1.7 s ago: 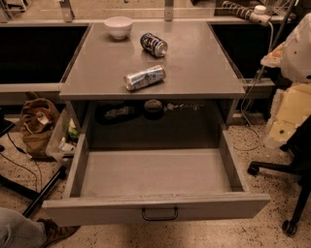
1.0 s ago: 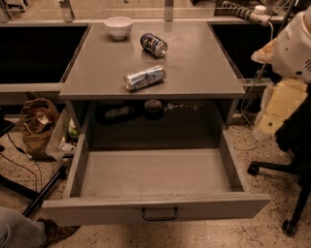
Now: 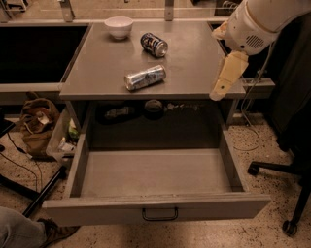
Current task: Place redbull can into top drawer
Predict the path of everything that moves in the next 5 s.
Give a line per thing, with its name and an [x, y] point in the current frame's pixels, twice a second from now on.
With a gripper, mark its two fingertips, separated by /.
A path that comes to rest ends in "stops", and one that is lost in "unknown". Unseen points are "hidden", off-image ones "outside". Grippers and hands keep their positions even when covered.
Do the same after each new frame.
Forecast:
robot gripper: [214, 97]/[214, 34] [189, 94]/[188, 37] [176, 93]/[173, 40] [168, 92]/[164, 43] [159, 92]/[155, 47] [154, 93]/[148, 52] [155, 94]/[149, 59] [155, 94]/[149, 66] [154, 93]/[150, 69] [153, 92]/[150, 71] [151, 90]/[149, 72]

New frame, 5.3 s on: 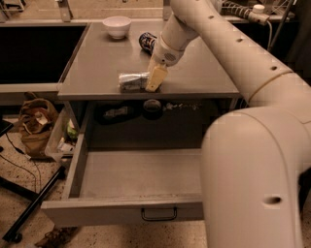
silver Red Bull can: [140, 81] [139, 82] [139, 83] [150, 74] [162, 64] [162, 68] [140, 99] [137, 108] [137, 116] [137, 138] [138, 156]
robot gripper: [150, 90]/[149, 72] [149, 90]/[148, 73] [149, 91]/[148, 74] [161, 84]/[160, 66] [172, 77]/[172, 58] [173, 82]/[172, 62] [151, 111]/[147, 92] [148, 119]/[144, 100] [147, 127]/[143, 108] [148, 149]/[146, 132] [148, 167]/[147, 150]

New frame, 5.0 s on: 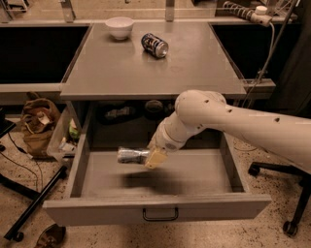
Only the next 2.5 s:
silver Red Bull can: [138, 156] [139, 157] [143, 159] stops
robot gripper: [148, 167]/[147, 150] [149, 167]/[148, 151] [151, 170]/[152, 155] stops

